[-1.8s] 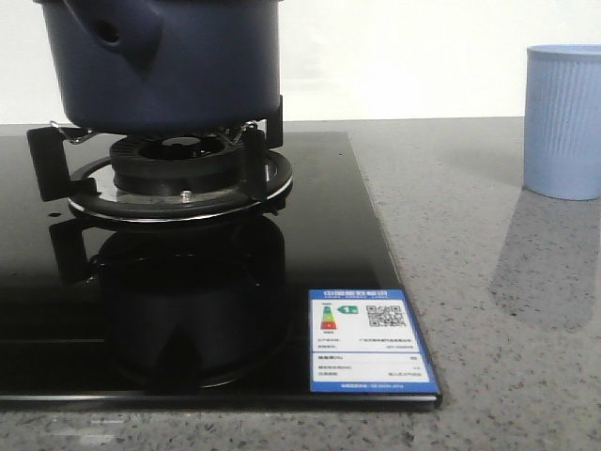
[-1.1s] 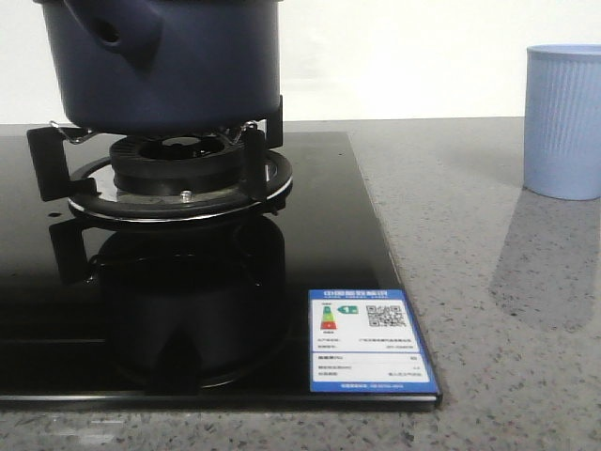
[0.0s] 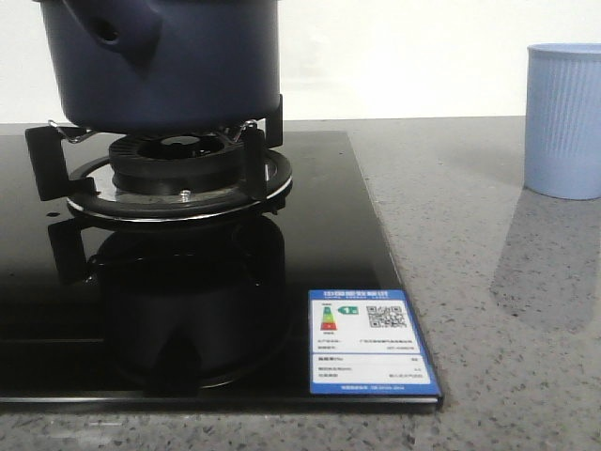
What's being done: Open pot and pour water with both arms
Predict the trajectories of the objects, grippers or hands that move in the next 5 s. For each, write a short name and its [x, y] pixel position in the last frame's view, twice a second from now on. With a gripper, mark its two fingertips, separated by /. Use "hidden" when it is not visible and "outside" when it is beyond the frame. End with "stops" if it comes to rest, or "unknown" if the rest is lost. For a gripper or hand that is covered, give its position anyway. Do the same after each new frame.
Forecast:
right gripper: outside outside outside outside outside outside outside outside outside [581, 105]/[599, 101] [550, 135]/[599, 126]

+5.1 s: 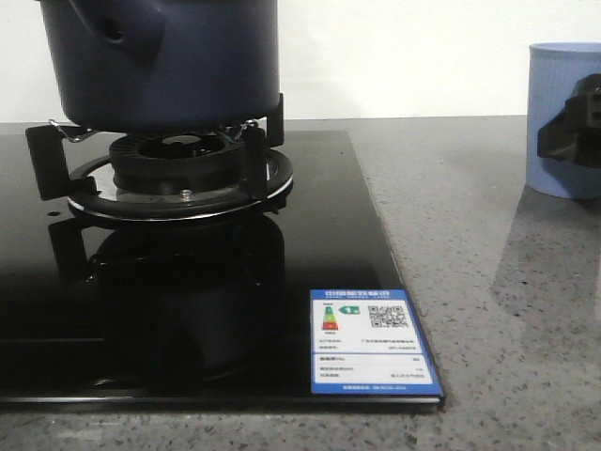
light blue ribbed cup: [569, 121] [572, 119] [578, 118] [581, 110] hidden hidden hidden hidden hidden hidden hidden
right gripper: [542, 143]/[599, 132] [521, 140]/[599, 130] [525, 137]/[599, 128] [528, 130]/[599, 122] outside outside outside outside outside outside outside

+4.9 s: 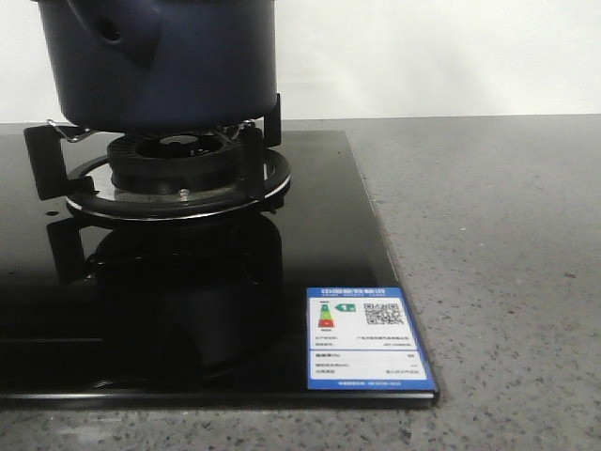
light blue ribbed cup: hidden hidden hidden hidden hidden [598, 82] [591, 105] [585, 114] stops
right gripper: outside outside outside outside [579, 64]/[599, 58] [560, 112]/[599, 107] [545, 130]/[599, 124] [534, 127]/[599, 122] outside outside outside

